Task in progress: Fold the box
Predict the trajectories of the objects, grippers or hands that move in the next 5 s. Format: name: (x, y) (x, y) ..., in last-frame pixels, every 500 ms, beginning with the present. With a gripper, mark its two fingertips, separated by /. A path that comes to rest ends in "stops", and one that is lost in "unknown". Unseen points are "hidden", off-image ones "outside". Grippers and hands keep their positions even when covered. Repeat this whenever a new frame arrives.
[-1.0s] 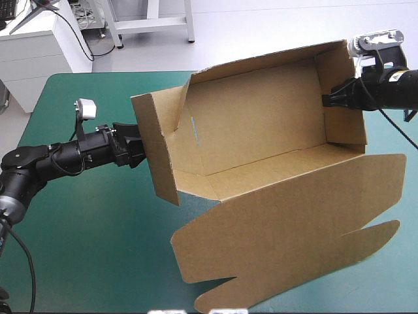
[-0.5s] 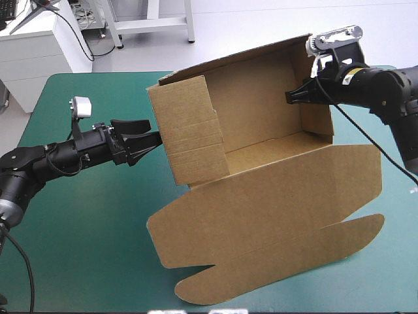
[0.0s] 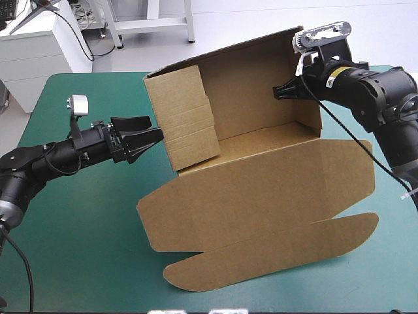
brown cardboard box: (255, 162) (251, 158) (245, 157) (233, 166) (226, 192) (226, 215) (223, 221) (223, 221) (227, 221) stops
left gripper: (163, 134)/(161, 130) (181, 124)/(171, 117) (187, 116)/(174, 110) (172, 115)/(164, 113) (164, 132)/(159, 131) (168, 155)/(162, 154) (167, 163)/(162, 161) (173, 169)/(166, 166) (183, 170)/(173, 167) (161, 151)/(150, 145) (125, 154)/(115, 146)
right gripper: (297, 83)/(303, 81) (298, 82)/(303, 80) (296, 82)/(302, 81) (286, 89)/(292, 88) (273, 112)/(279, 110) (269, 137)/(275, 136) (266, 148)/(272, 147) (265, 155)/(271, 153) (257, 160)/(267, 157) (260, 144)/(272, 141) (264, 134)/(276, 131)

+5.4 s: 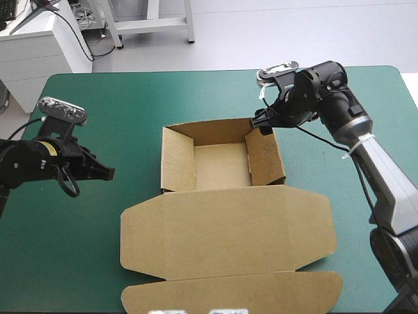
brown cardboard box: (229, 220) (228, 221) (235, 218) (285, 200) (348, 182) (353, 185) stops
left gripper: (100, 167)/(89, 159) (111, 219)/(100, 211) (114, 245)/(103, 236) (113, 246)/(103, 237) (113, 246)/(103, 237) (113, 246)/(103, 237) (113, 246)/(103, 237) (114, 244)/(103, 233) (107, 249)/(94, 237) (102, 258)/(90, 252) (103, 264)/(91, 260)
right gripper: (265, 132)/(276, 130) (261, 144)/(272, 142) (273, 143)/(279, 142) (326, 119)/(331, 118) (413, 110)/(417, 111) (404, 116)/(417, 117) (414, 96)/(417, 97) (387, 89)/(406, 89) (358, 143)/(377, 138) (337, 201)/(353, 196) (329, 228)/(344, 223)

